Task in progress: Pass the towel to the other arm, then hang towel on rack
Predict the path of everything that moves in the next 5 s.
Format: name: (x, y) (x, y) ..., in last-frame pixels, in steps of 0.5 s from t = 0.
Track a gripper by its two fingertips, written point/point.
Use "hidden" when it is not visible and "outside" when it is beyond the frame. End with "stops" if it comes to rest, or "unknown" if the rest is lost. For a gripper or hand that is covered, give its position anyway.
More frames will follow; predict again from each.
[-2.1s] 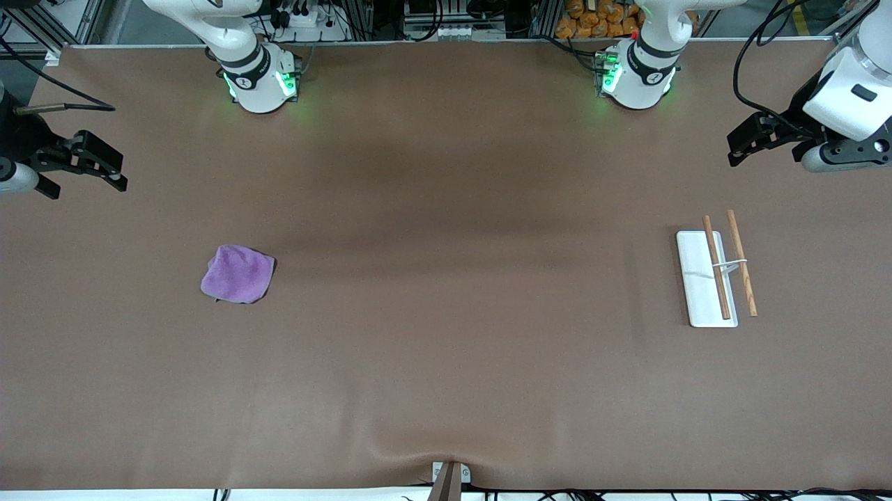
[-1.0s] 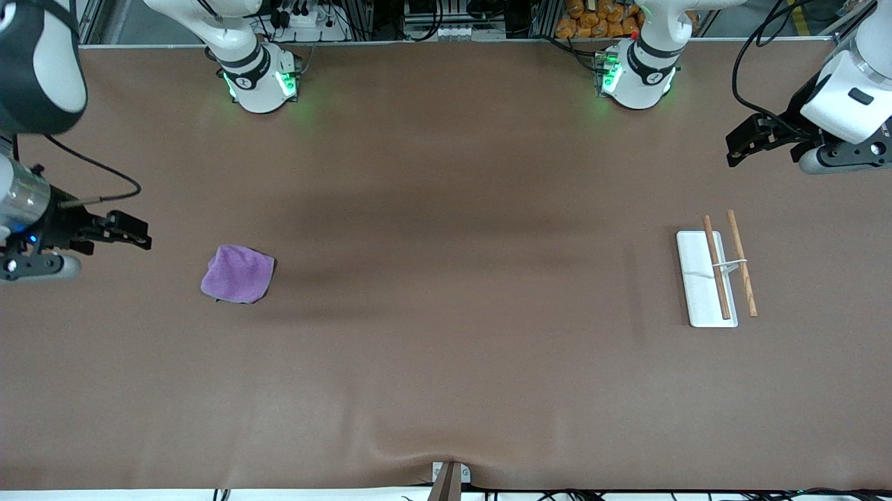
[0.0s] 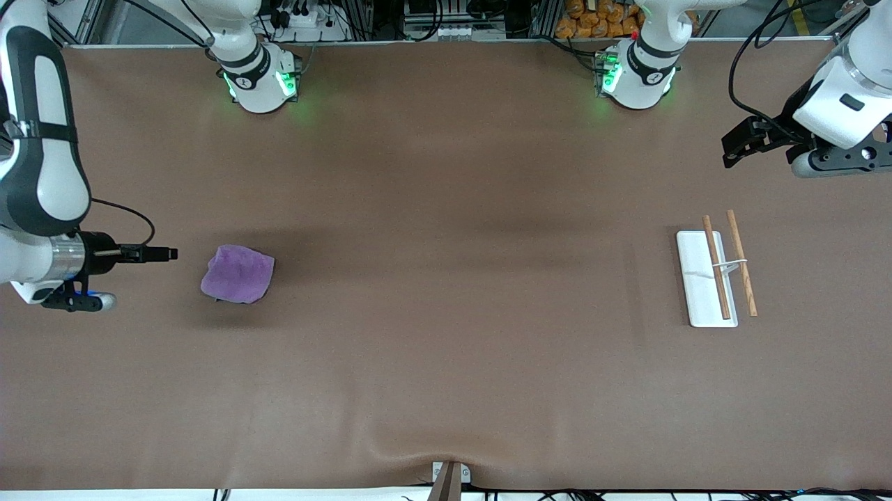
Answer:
purple towel: (238, 274) (238, 274) (238, 274) (238, 273) (251, 265) (269, 255) (308, 249) (357, 244) (411, 243) (469, 249) (508, 264)
robot's left gripper: (728, 163)/(785, 159) (727, 162)/(784, 158) (726, 162)/(784, 158) (726, 162)/(784, 158) (726, 162)/(783, 158) (726, 161)/(784, 157) (726, 162)/(784, 158) (707, 179)/(761, 177) (669, 208)/(716, 202) (606, 237)/(645, 218) (578, 268)/(607, 239)
robot's right gripper: (137, 251)/(174, 253) (172, 262)/(203, 268) (196, 260)/(219, 266) (223, 258)/(226, 259) (233, 252)/(234, 253) (258, 242)/(259, 242) (295, 238)/(295, 239) (345, 228)/(346, 229) (401, 232)/(402, 233) (478, 232)/(478, 233) (516, 245)/(517, 246)

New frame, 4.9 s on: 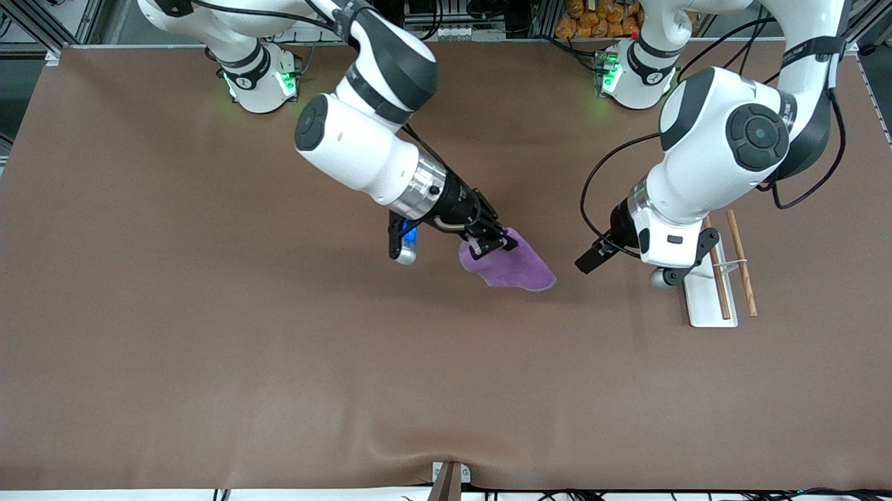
purple towel: (507, 263) (513, 269) (518, 271) (520, 278) (520, 279) (518, 279) (517, 280) (518, 280) (548, 278) (566, 278) (608, 280)
robot's left gripper: (580, 266)/(611, 237) (574, 282)/(595, 247) (569, 298)/(584, 260) (561, 316)/(572, 277) (558, 316)/(566, 282) (554, 320)/(561, 289) (548, 309)/(550, 302) (553, 300)/(553, 299) (576, 282)/(577, 281) (587, 279)/(587, 278) (631, 271)/(633, 270)
robot's right gripper: (513, 245)/(514, 246) (518, 255)/(518, 256) (518, 258)/(518, 259) (519, 265)/(519, 266) (520, 266)/(520, 267) (520, 266)/(520, 267) (520, 266)/(520, 267) (520, 266)/(520, 267) (519, 250)/(517, 281) (511, 245)/(507, 291) (486, 261)/(479, 310)

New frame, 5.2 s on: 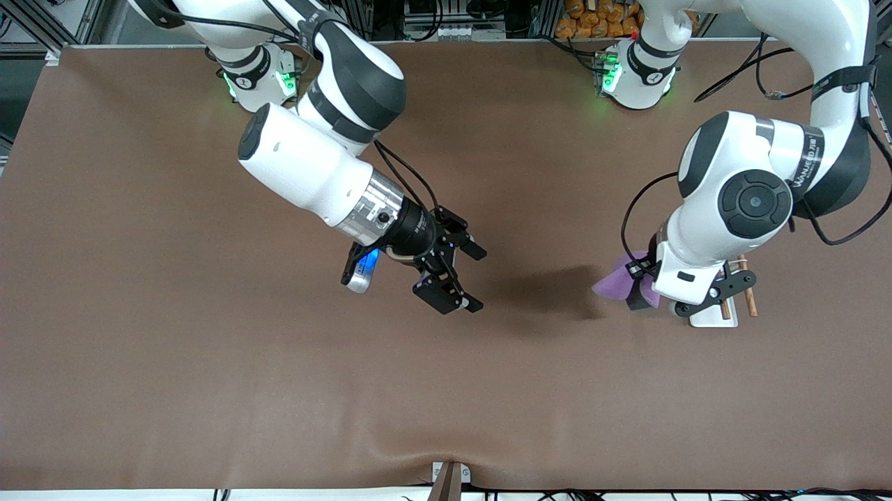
purple towel: (627, 281) (668, 271) (687, 263) (697, 255) (714, 255) (725, 255) (729, 254) (730, 253) (730, 253) (726, 253) (722, 253)
robot's left gripper: (646, 266)/(647, 265) (688, 258)/(689, 258) (697, 245)/(699, 244) (719, 243)/(721, 243) (742, 244)/(743, 244) (762, 246)/(764, 245) (774, 247)/(776, 247) (783, 249)/(784, 249) (784, 249)/(786, 249) (772, 251)/(802, 252) (775, 253)/(813, 255)
robot's right gripper: (483, 259)/(480, 308) (442, 245)/(446, 294) (382, 224)/(403, 265) (312, 218)/(343, 251) (263, 218)/(305, 241) (190, 234)/(235, 248) (151, 233)/(197, 241) (144, 221)/(189, 226) (119, 209)/(166, 213) (124, 207)/(171, 211) (97, 200)/(148, 200)

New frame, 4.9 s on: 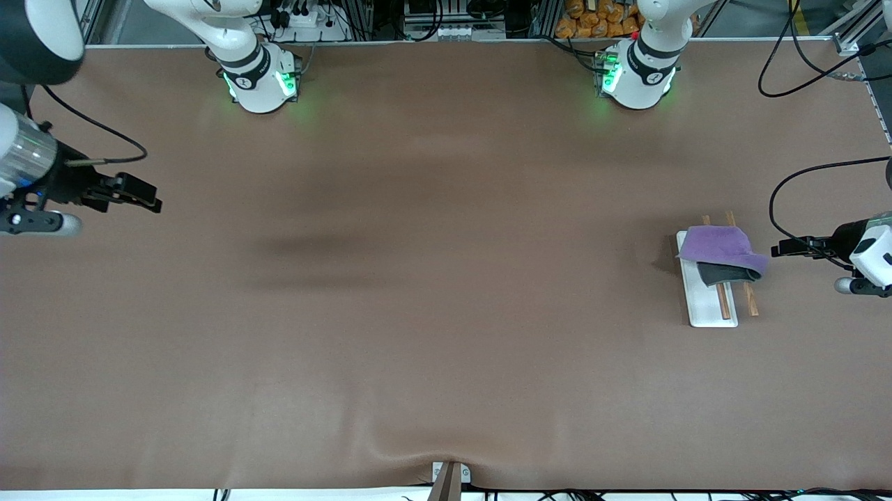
robot's left gripper: (775, 253)/(813, 255) (777, 256)/(816, 258) (759, 255)/(800, 252) (716, 242)/(760, 234) (719, 228)/(769, 220) (723, 211)/(777, 206) (730, 198)/(787, 192) (726, 183)/(786, 177) (734, 174)/(794, 166) (733, 160)/(793, 152) (740, 151)/(800, 143)
robot's right gripper: (107, 206)/(157, 206) (84, 195)/(139, 195) (75, 202)/(135, 199) (64, 199)/(125, 198) stops

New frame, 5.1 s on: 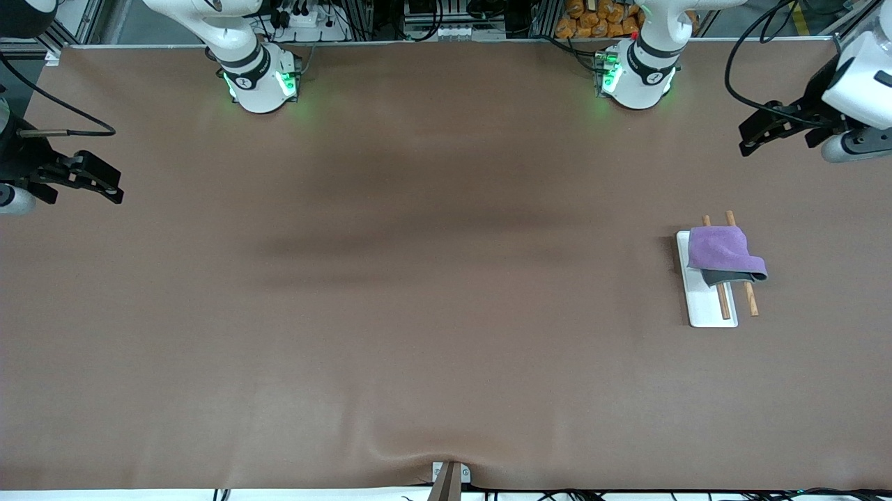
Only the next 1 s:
robot's left gripper: (745, 151)/(805, 143) (763, 153)/(823, 146) (760, 155)/(820, 148)

